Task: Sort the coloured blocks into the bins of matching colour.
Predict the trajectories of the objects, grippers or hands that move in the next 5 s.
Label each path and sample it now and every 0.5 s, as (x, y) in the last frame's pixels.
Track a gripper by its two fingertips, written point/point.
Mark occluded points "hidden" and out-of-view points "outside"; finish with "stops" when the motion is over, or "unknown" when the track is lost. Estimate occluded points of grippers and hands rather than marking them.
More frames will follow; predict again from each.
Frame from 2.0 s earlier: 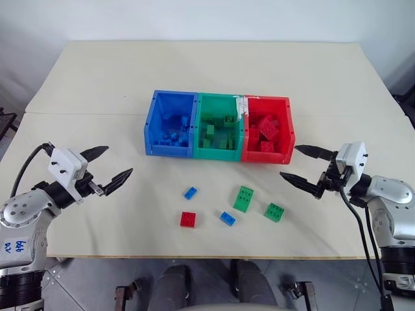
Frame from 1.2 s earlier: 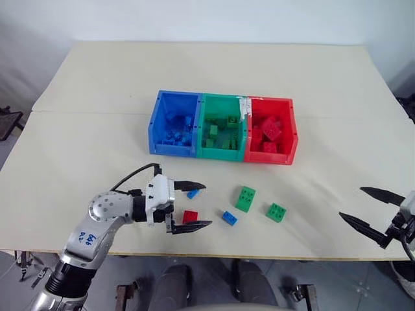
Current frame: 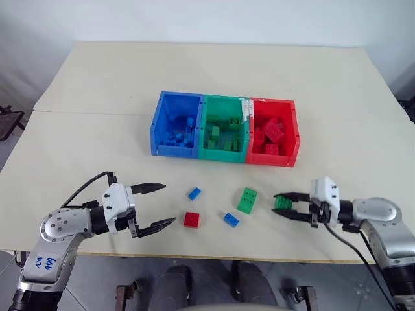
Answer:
square green block: (283, 203) (253, 167) (224, 131) (220, 129) (217, 129) (217, 130) (217, 130) (214, 129) (212, 129) stops
long green block: (247, 200) (246, 201) (246, 201) (243, 199) (241, 198) (243, 197) (246, 194) (232, 147) (224, 128) (223, 131) (222, 133)
left gripper: (167, 186)/(177, 218) (158, 177)/(173, 206) (150, 168)/(168, 194) (182, 173)/(190, 207) (170, 177)/(179, 210) (156, 181)/(169, 212) (152, 179)/(167, 209) (140, 166)/(161, 193) (139, 161)/(161, 188) (149, 170)/(166, 199) (159, 178)/(171, 209)
right gripper: (273, 196)/(271, 209) (260, 161)/(253, 183) (247, 127)/(236, 156) (314, 177)/(304, 206) (272, 179)/(270, 209) (239, 179)/(242, 208) (234, 180)/(238, 207) (224, 130)/(217, 156) (223, 115)/(212, 142) (234, 143)/(227, 173) (245, 172)/(242, 204)

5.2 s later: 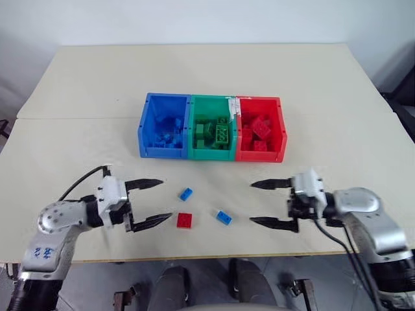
long green block: (222, 135) (225, 135) (224, 135) (222, 135) hidden (226, 135) (228, 135) (229, 135) stops
small blue block: (224, 218) (230, 212) (226, 191) (193, 139) (181, 122) (181, 123) (182, 123) (184, 124) (184, 124) (185, 124) hidden
square red block: (184, 220) (187, 222) (187, 222) (186, 223) (188, 224) (188, 223) (188, 222) (189, 221) (189, 220) (189, 220) (217, 185)
left gripper: (164, 181)/(173, 214) (157, 182)/(169, 214) (151, 173)/(167, 202) (124, 154)/(151, 175) (126, 155)/(152, 177) (156, 165)/(172, 195) (151, 172)/(164, 203) (145, 178)/(156, 211) (169, 195)/(173, 230) (195, 207)/(193, 240) (220, 173)/(223, 198)
right gripper: (250, 185)/(249, 218) (233, 195)/(231, 217) (223, 186)/(220, 196) (191, 131)/(184, 144) (198, 117)/(188, 140) (253, 141)/(245, 176) (267, 151)/(260, 186) (282, 161)/(276, 196) (283, 173)/(281, 211) (270, 189)/(275, 231) (301, 179)/(295, 215)

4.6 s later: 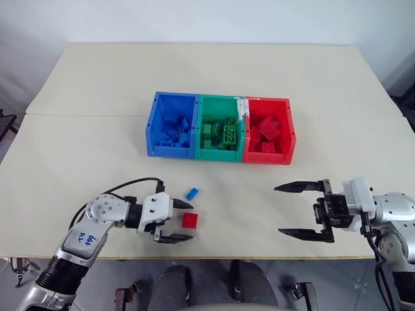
square red block: (189, 220) (224, 176) (259, 132) (267, 128) (266, 135) (265, 143) (263, 145) (261, 144) (262, 144) stops
small blue block: (192, 194) (194, 194) (195, 194) (195, 194) (195, 193) (195, 193) (194, 193) (193, 193) (185, 173) (182, 113) (178, 130)
left gripper: (195, 207)/(194, 237) (227, 164)/(230, 189) (259, 121)/(266, 140) (251, 119)/(259, 139) (201, 140)/(212, 163) (151, 161)/(166, 187) (154, 174)/(168, 197) (193, 182)/(204, 197) (188, 168)/(192, 174) (182, 107)/(188, 114) (170, 106)/(191, 130)
right gripper: (274, 189)/(278, 229) (307, 177)/(299, 211) (341, 165)/(320, 193) (345, 161)/(321, 188) (322, 161)/(305, 191) (298, 161)/(289, 194) (288, 168)/(281, 203) (285, 179)/(280, 217) (286, 159)/(276, 196) (298, 146)/(281, 179) (300, 150)/(283, 182)

